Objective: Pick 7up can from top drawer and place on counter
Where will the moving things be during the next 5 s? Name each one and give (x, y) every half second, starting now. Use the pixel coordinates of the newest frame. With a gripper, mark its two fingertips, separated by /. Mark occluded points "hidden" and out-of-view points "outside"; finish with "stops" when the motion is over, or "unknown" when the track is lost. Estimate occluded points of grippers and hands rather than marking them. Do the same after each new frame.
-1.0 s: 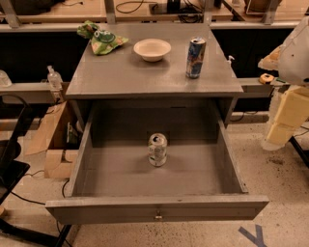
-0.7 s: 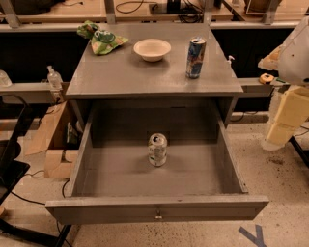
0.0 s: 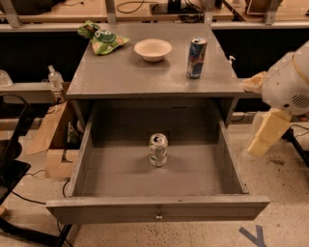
silver-green 7up can: (157, 150) (157, 150) (157, 150) (157, 150) (157, 150) (157, 150) (156, 151) (143, 138) (129, 109) (118, 77) (103, 62)
robot gripper with yellow fingers: (247, 154)/(241, 84) (202, 163)/(201, 101) (175, 165)/(182, 108) (171, 166)/(178, 111) (163, 165)/(171, 117) (154, 164)/(162, 126) (143, 159)/(150, 137) (130, 144)/(137, 122) (114, 113)/(123, 90) (102, 78)/(113, 58) (86, 60)/(98, 44)

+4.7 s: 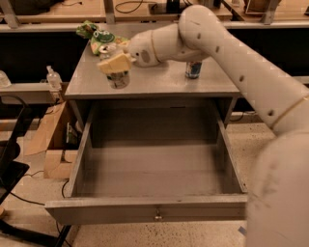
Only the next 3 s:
silver-green 7up can: (114, 66) (97, 59) (79, 53) (88, 55) stops
robot gripper with yellow fingers: (98, 66)/(109, 47) (80, 57)/(92, 42) (62, 48)/(75, 36) (73, 51)/(85, 40) (76, 52)/(88, 41) (74, 54)/(88, 39) (70, 60)/(91, 36)

